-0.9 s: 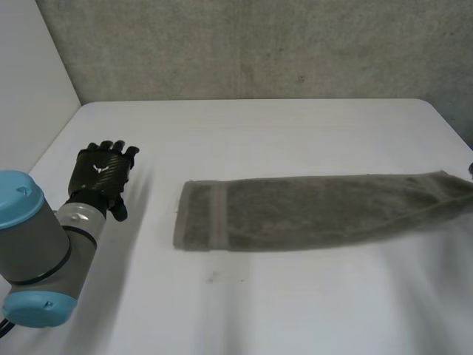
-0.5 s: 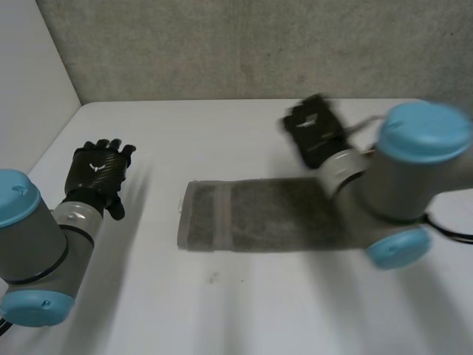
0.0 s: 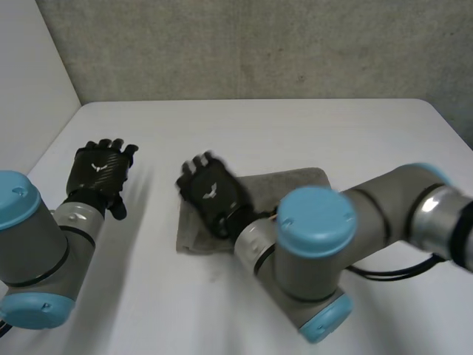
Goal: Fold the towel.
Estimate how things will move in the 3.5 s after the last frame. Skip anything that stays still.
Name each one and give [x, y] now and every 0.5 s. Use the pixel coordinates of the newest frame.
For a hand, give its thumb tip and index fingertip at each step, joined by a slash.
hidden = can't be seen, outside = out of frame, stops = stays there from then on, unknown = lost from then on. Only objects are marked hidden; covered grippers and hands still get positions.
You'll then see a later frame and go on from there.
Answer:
gray towel: [257, 212] [259, 212] [259, 212] [261, 212] [253, 213] [235, 216] [228, 217] [228, 217]
left robot hand: [120, 217]/[135, 147] [176, 186]/[194, 110] [168, 191]/[177, 114] [163, 193]/[169, 116] [163, 191]/[168, 113] [166, 195]/[171, 120] [162, 182]/[167, 104] [152, 158]/[159, 74]
right robot hand: [197, 213]/[180, 186] [347, 246]/[337, 209] [337, 248]/[328, 215] [338, 240]/[330, 215] [314, 197]/[303, 175] [264, 210]/[248, 153] [273, 190]/[258, 118] [321, 149]/[312, 75]

